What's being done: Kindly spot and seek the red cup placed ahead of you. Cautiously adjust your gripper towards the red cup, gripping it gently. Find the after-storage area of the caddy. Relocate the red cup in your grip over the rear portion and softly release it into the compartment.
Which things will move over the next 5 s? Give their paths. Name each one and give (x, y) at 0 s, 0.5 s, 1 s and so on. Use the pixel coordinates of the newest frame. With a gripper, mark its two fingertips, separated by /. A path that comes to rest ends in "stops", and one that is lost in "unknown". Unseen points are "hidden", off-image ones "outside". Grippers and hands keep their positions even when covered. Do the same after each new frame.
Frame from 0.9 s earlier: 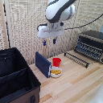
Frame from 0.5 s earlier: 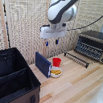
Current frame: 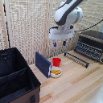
red cup: (57, 62) (57, 62) (57, 62) (57, 63) (58, 63) (58, 63) (57, 62) (58, 54) (58, 46) (53, 38) (48, 30)
gripper: (64, 45)/(56, 46) (67, 49)/(60, 50) (70, 56)/(62, 58) (69, 62)/(61, 64) (68, 64)/(60, 66) (66, 63)/(61, 64) (62, 61)/(61, 61) (62, 55)/(62, 56) (62, 44)/(62, 44) (57, 37)/(57, 37) (50, 27)/(50, 27)

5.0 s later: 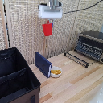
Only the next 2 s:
red cup: (48, 30) (37, 27) (26, 26) (13, 38) (4, 50)
gripper: (50, 27)/(50, 27) (43, 21)/(42, 21) (31, 23)/(30, 23) (17, 33)/(17, 33) (5, 48)/(4, 48)

